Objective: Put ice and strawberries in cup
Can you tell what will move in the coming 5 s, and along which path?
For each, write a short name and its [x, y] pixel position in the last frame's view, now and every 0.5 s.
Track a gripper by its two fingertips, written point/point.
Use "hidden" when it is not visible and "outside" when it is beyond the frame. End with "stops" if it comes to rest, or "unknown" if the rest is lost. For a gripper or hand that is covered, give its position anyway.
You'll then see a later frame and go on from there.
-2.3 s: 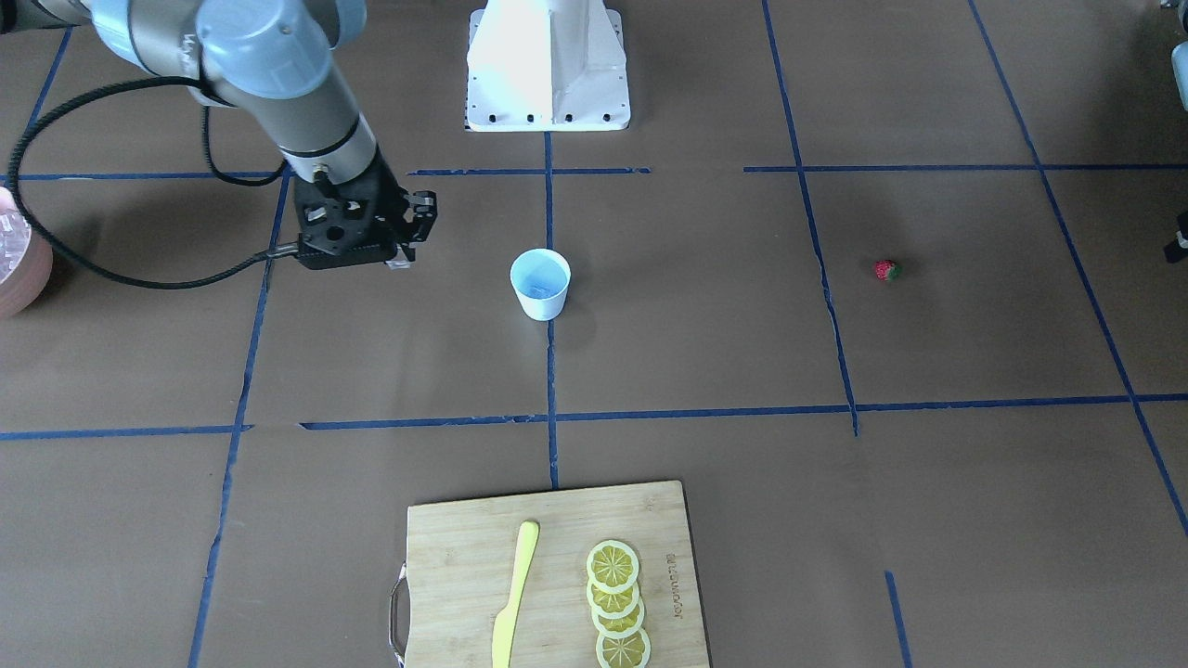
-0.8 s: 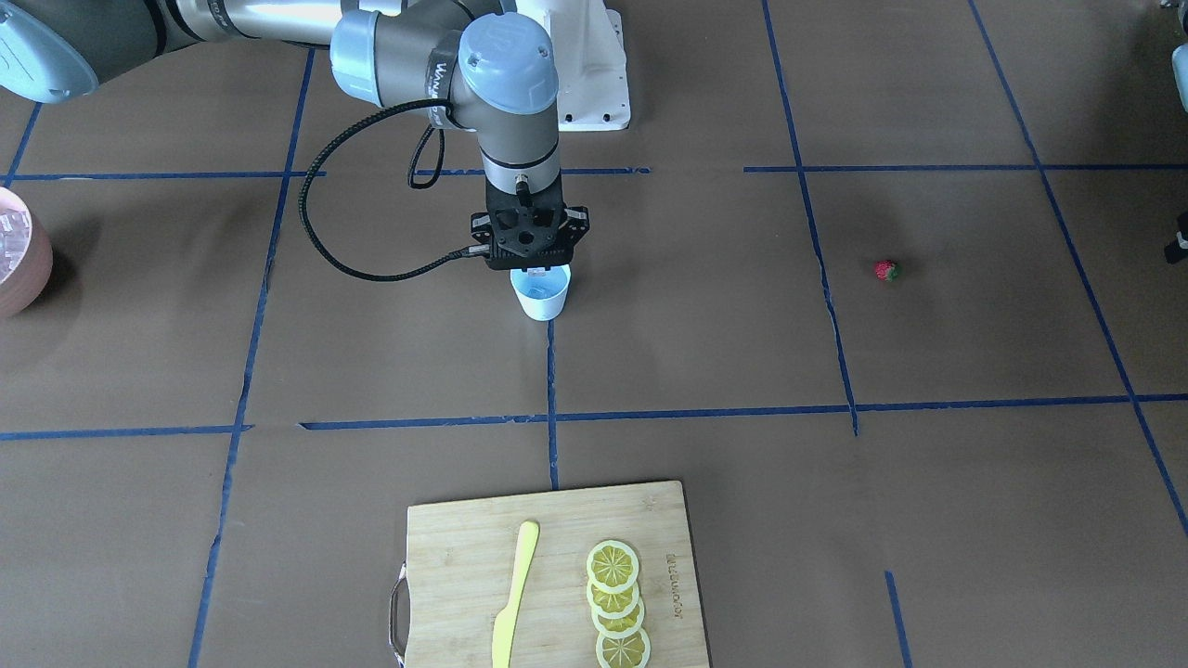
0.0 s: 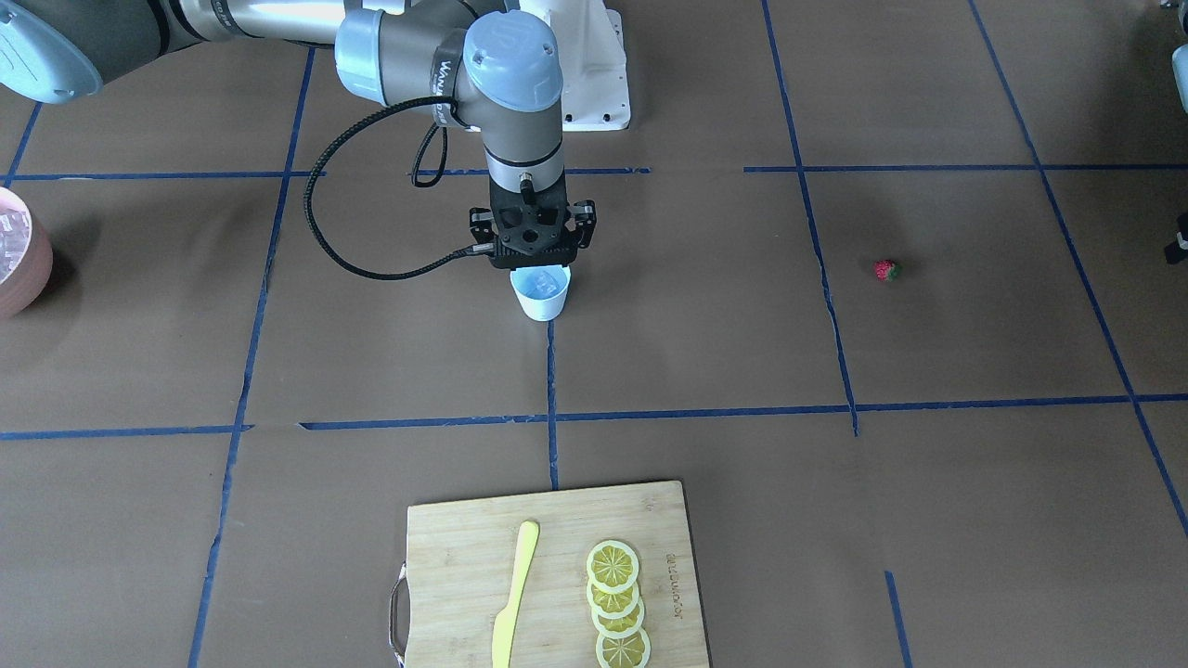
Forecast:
left gripper: [516, 267]/[562, 265] [450, 265]/[520, 260] [385, 264]/[471, 256] [323, 267]/[410, 256] [261, 270]/[350, 256] [233, 272]/[322, 257] [230, 273]/[319, 258] [230, 273]/[319, 258] [228, 272]/[317, 258] stops
right gripper: outside outside [1033, 279]/[1106, 284] [971, 274]/[1040, 273] [909, 269]/[974, 262] [872, 268]/[932, 260] [862, 270]/[917, 263] [864, 272]/[915, 264] [867, 269]/[911, 263] [870, 263]/[906, 259] [873, 257]/[901, 254]

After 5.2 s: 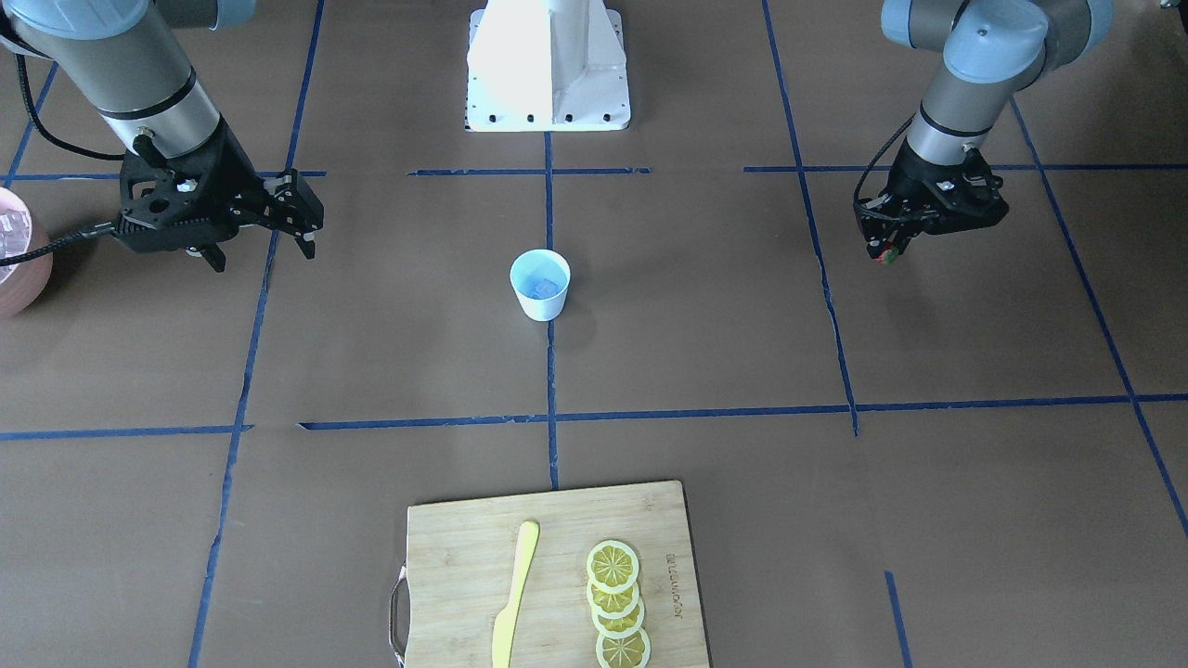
red strawberry: [885, 254] [754, 252] [623, 249] [577, 261] [553, 276] [536, 286] stops
left gripper: [219, 269]/[310, 256] [128, 263]/[202, 257] [37, 257]/[94, 258] [13, 255]/[66, 258] [5, 255]/[59, 258] [0, 254]/[54, 258] outside outside outside outside outside
right gripper: [874, 254]/[898, 252] [742, 253]/[766, 251] [610, 253]/[634, 249] [563, 257]/[591, 253] [537, 262]/[571, 258] [546, 266]/[585, 262] [627, 268]/[675, 265] [709, 271]/[765, 267] [900, 282]/[981, 288] outside outside

